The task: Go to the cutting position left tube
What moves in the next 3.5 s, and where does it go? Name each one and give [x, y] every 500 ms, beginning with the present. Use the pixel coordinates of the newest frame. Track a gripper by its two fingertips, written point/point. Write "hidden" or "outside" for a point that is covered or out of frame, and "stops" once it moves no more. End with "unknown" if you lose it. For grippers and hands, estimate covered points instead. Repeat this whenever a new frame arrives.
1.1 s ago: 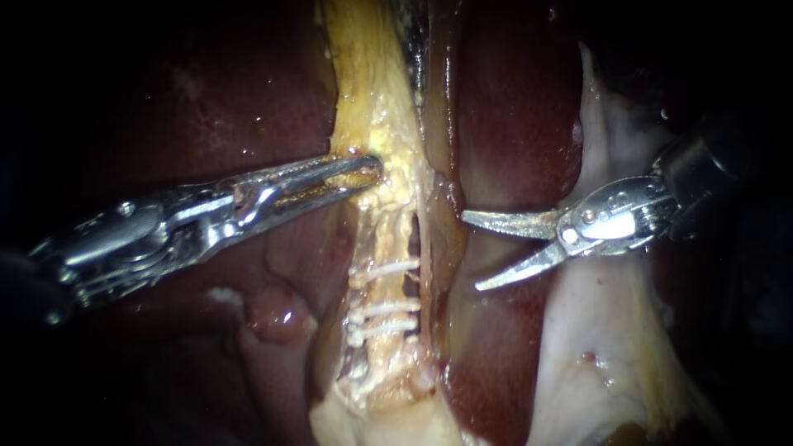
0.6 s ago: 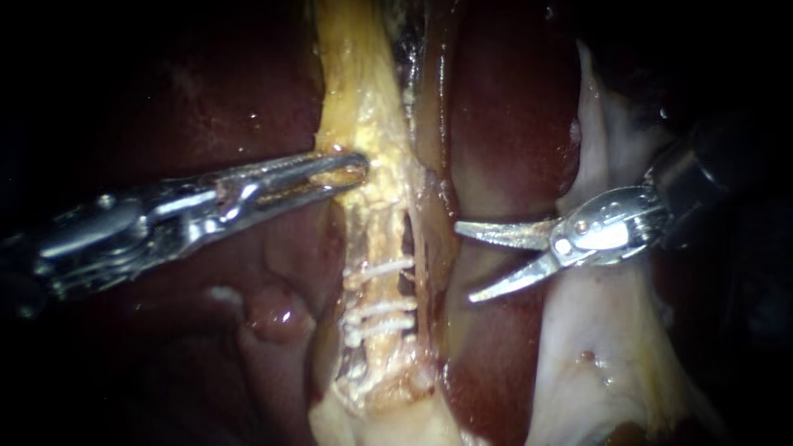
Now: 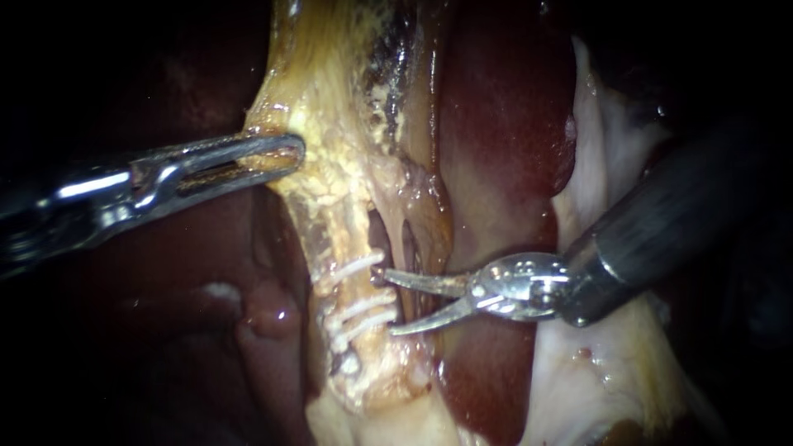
right gripper: [377, 271]/[390, 331] [368, 279]/[368, 330] [359, 280]/[350, 332] [349, 282]/[332, 334] [340, 287]/[318, 338] [330, 294]/[307, 344] [325, 295]/[305, 335] [319, 297]/[303, 326]

